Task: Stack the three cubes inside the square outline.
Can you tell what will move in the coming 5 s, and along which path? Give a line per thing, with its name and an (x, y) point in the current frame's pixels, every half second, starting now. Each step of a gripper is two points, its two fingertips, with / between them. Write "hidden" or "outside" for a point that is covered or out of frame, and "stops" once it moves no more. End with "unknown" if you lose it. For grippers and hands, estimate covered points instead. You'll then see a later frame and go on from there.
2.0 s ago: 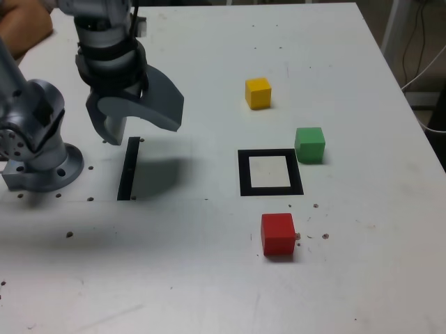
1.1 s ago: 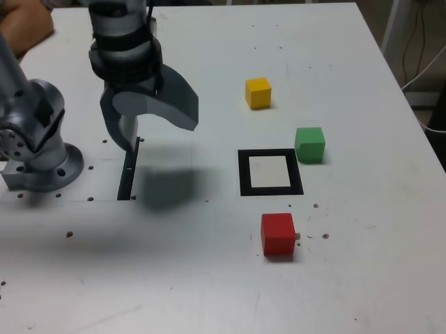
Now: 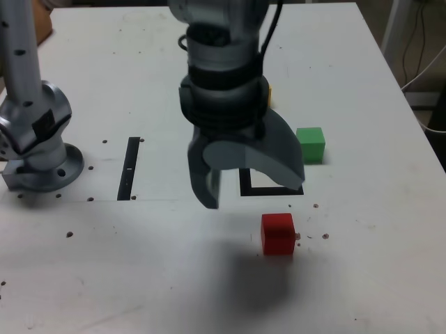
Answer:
red cube: (278, 235) (278, 235) (278, 235) (278, 235) (278, 235) (278, 235) (278, 235) (276, 233) (278, 235) (266, 188) (254, 143)
gripper: (297, 195)/(219, 192) (307, 223)/(234, 215) (304, 230)/(235, 222) (311, 242)/(243, 234) (313, 240)/(251, 233) (310, 242)/(258, 236) (308, 248)/(261, 242) (294, 243)/(261, 239) (284, 242)/(267, 241) (269, 197)/(252, 196) (258, 146)/(243, 145)

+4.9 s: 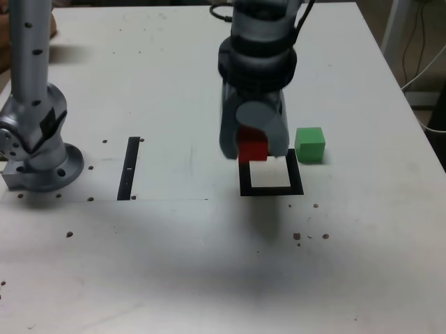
red cube: (253, 142) (260, 148) (263, 156) (266, 163) stops
gripper: (258, 149)/(242, 148) (264, 155)/(249, 154) (269, 169)/(254, 168) (296, 172)/(253, 168) (300, 167)/(242, 161) (302, 157)/(243, 153) (299, 104)/(241, 105) (289, 68)/(239, 71) (290, 88)/(244, 88) (284, 94)/(245, 94) (274, 99)/(256, 100)

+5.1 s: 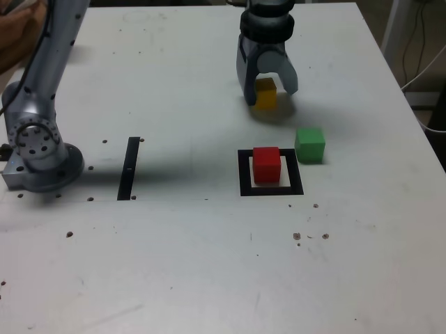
yellow cube: (264, 94) (266, 93) (268, 94) (274, 79) (264, 106) (261, 125) (258, 135) (261, 143) (265, 145) stops
gripper: (273, 99)/(256, 100) (263, 100)/(258, 101) (263, 100)/(259, 101) (276, 83)/(271, 84) (264, 113)/(257, 114) (259, 133)/(251, 133) (256, 143)/(249, 143) (260, 153)/(251, 152) (267, 154)/(256, 154) (274, 154)/(257, 154) (274, 155)/(255, 154)

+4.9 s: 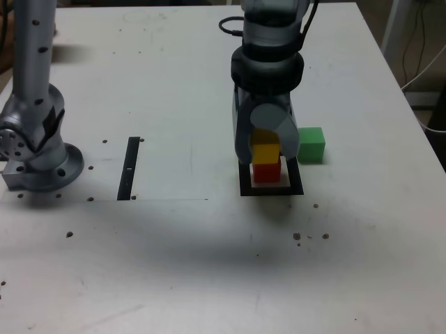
gripper: (275, 154)/(256, 154) (278, 155)/(258, 155) (292, 156)/(255, 155) (315, 154)/(252, 152) (314, 154)/(250, 152) (295, 131)/(230, 128) (310, 98)/(242, 94) (349, 101)/(281, 97) (352, 105)/(288, 100) (354, 128)/(293, 122) (352, 146)/(296, 140)

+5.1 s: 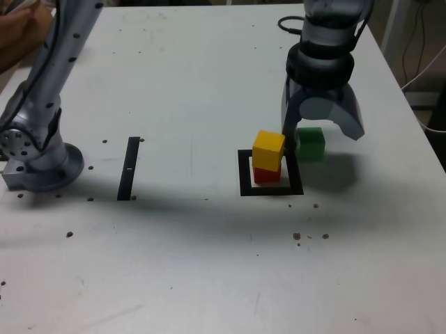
green cube: (309, 145) (309, 145) (309, 145) (309, 145) (314, 130) (298, 126) (281, 123) (268, 125) (266, 128) stops
gripper: (351, 147)/(296, 141) (331, 153)/(292, 148) (313, 151)/(297, 149) (308, 152)/(300, 151) (315, 137)/(307, 136) (292, 94)/(283, 94) (265, 112)/(255, 111) (271, 133)/(260, 132) (277, 137)/(258, 135) (286, 140)/(255, 137) (297, 141)/(257, 137)

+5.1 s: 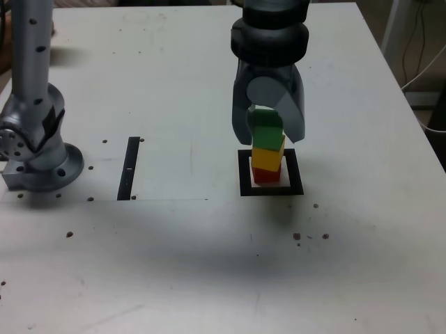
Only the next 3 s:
gripper: (302, 142)/(256, 137) (320, 141)/(251, 133) (320, 142)/(250, 134) (303, 101)/(229, 101) (223, 94)/(152, 89) (174, 137)/(109, 127) (174, 150)/(111, 138)

